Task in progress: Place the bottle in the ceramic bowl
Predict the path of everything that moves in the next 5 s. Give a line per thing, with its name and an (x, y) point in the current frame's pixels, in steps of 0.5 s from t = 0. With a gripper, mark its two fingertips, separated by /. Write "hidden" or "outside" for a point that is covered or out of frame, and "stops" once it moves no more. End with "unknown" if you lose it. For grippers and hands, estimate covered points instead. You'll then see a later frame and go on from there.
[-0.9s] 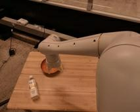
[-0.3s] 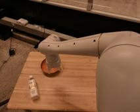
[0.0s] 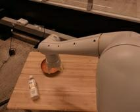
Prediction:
robot's right gripper: (49, 75)/(63, 73) (49, 75)/(63, 73) (49, 75)/(63, 73) (49, 75)/(63, 73) (46, 76)/(59, 74) (32, 81)/(46, 76) (28, 85)/(41, 79) (28, 88)/(40, 81) (25, 92)/(37, 84) (25, 92)/(37, 85) (26, 93)/(38, 85)

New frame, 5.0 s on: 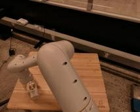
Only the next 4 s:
white labeled plastic bottle: (33, 88) (33, 88) (34, 82) (38, 73) (43, 66) (46, 62) (48, 61) (49, 62) (51, 62)
robot's right gripper: (26, 93)/(38, 85) (30, 91)/(35, 87) (33, 83)/(34, 83) (38, 73)/(39, 73) (43, 66)/(44, 66) (46, 63)/(47, 62) (46, 62)/(51, 61) (44, 64)/(56, 61) (45, 62)/(57, 60)

